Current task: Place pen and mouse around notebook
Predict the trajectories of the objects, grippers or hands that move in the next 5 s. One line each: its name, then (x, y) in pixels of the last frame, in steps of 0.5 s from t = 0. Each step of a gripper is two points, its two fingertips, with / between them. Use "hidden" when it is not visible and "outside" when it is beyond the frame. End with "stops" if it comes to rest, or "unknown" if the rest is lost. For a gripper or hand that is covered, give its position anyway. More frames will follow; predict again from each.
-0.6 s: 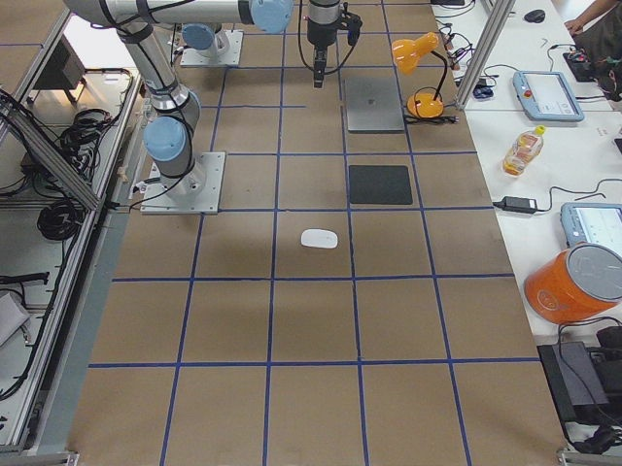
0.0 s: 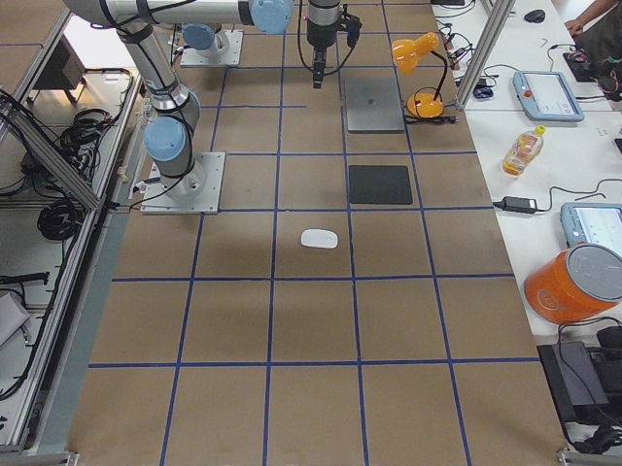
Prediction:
white computer mouse: (319, 239) (319, 239) (319, 239) (319, 239) (319, 239) (319, 239) (319, 239) (321, 237) (326, 233) (337, 223) (364, 197)
pink pen: hidden hidden hidden (317, 17) (317, 17) (320, 17) (323, 17) (324, 31) (323, 56) (323, 74) hidden
right gripper: (317, 88)/(317, 83) (323, 134)/(323, 126) (328, 179)/(329, 169) (334, 224)/(335, 213) (330, 245)/(331, 231) (327, 250)/(328, 236) (325, 251)/(326, 236) (326, 249)/(327, 235) (330, 245)/(331, 230) (341, 234)/(342, 220) (369, 207)/(369, 194)
left gripper: outside outside outside (319, 19)/(319, 15) (318, 21)/(318, 16) (321, 21)/(320, 16) (324, 21)/(322, 16) (326, 33)/(323, 30) (326, 57)/(322, 55) (326, 78)/(320, 77) (323, 92)/(317, 91)

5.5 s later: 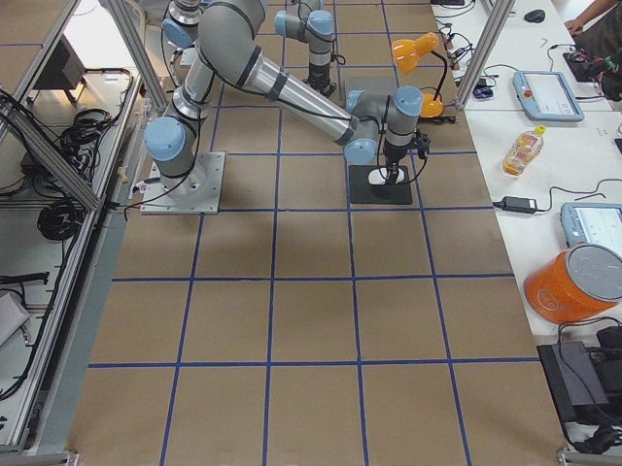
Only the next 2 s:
right gripper: (391, 184)/(391, 173) (389, 178)/(389, 167) (387, 172)/(387, 162) (364, 141)/(364, 132) (335, 102)/(335, 94)

